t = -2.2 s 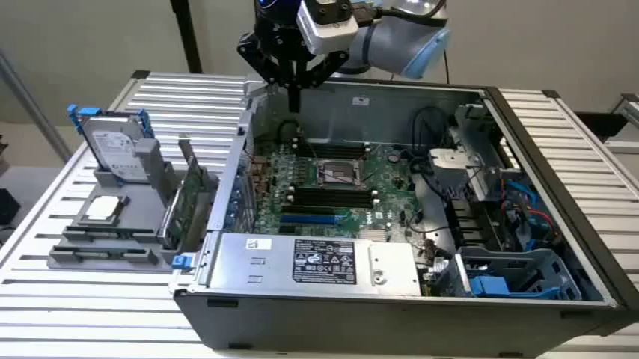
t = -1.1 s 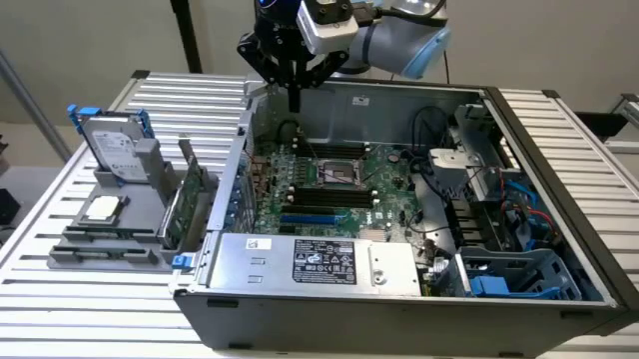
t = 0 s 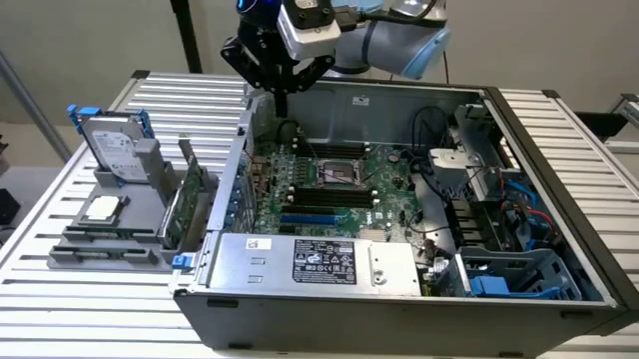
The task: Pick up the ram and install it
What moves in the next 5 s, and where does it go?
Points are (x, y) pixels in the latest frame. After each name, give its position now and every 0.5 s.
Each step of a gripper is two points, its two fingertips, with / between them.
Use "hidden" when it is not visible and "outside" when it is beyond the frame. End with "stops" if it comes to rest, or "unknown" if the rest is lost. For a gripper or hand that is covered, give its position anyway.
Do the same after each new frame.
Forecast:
gripper: (284, 111)/(284, 111) (269, 115)/(269, 115) (252, 120)/(252, 120) (236, 124)/(236, 124) (218, 129)/(218, 129) (199, 133)/(199, 133) (179, 136)/(179, 136) (160, 140)/(160, 140) (140, 143)/(140, 143) (121, 147)/(121, 147) (102, 150)/(102, 150)

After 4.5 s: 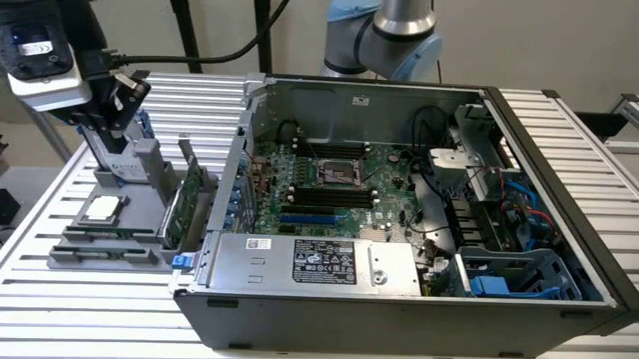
gripper: (121, 147)/(121, 147) (102, 150)/(102, 150) (84, 155)/(84, 155) (67, 159)/(67, 159) (63, 161)/(63, 161) (63, 161)/(63, 161) (63, 161)/(63, 161) (64, 161)/(64, 161) stops

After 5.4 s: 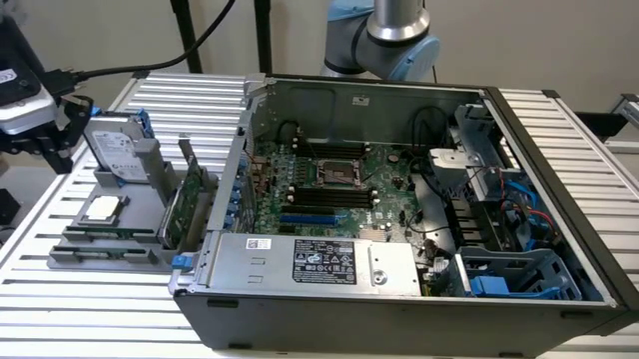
gripper: (65, 167)/(65, 167) (65, 169)/(65, 169) (66, 172)/(66, 172) (67, 175)/(67, 175) (69, 177)/(68, 177) (70, 180)/(70, 180) (71, 183)/(71, 183) (72, 186)/(72, 186) (73, 189)/(73, 189) (74, 192)/(74, 192) (76, 194)/(76, 194)

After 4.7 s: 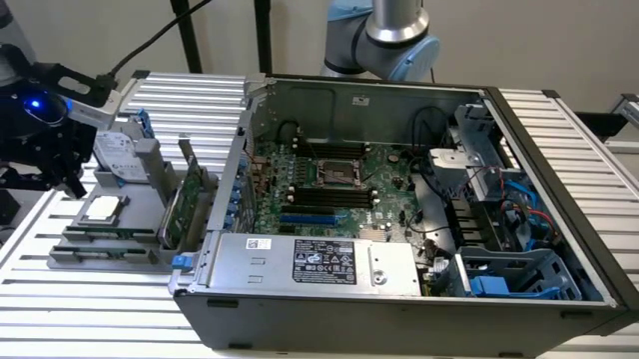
gripper: (75, 193)/(75, 193) (76, 196)/(76, 196) (78, 199)/(78, 199) (79, 202)/(79, 202) (80, 207)/(80, 207) (80, 212)/(80, 212) (79, 219)/(79, 219) (83, 226)/(83, 226) (99, 200)/(66, 251) (100, 201)/(67, 252) (102, 205)/(70, 256)

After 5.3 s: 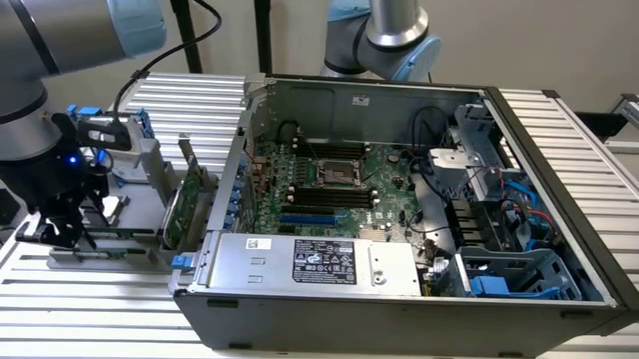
gripper: (104, 207)/(72, 258) (106, 211)/(75, 262) (108, 215)/(78, 265) (109, 218)/(81, 269) (111, 222)/(85, 272) (113, 225)/(87, 275) (113, 224)/(88, 274) (113, 224)/(89, 274) (112, 224)/(89, 274) (113, 224)/(89, 274) (105, 252)/(105, 252)

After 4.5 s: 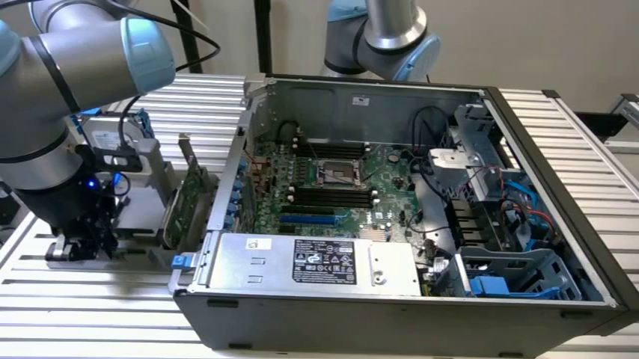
green RAM module: (101, 253) (101, 254) (101, 254) (101, 254) (101, 255) (101, 255) (101, 255) (100, 254) (98, 251) (96, 247) (90, 240)
gripper: (113, 224)/(89, 274) (105, 252)/(105, 252) (105, 252)/(105, 252) (105, 253)/(105, 253) (103, 256)/(103, 256) (101, 257)/(101, 257) (101, 257)/(101, 257) (100, 255)/(100, 255) (99, 253)/(99, 253) (97, 250)/(97, 250) (91, 242)/(91, 242)

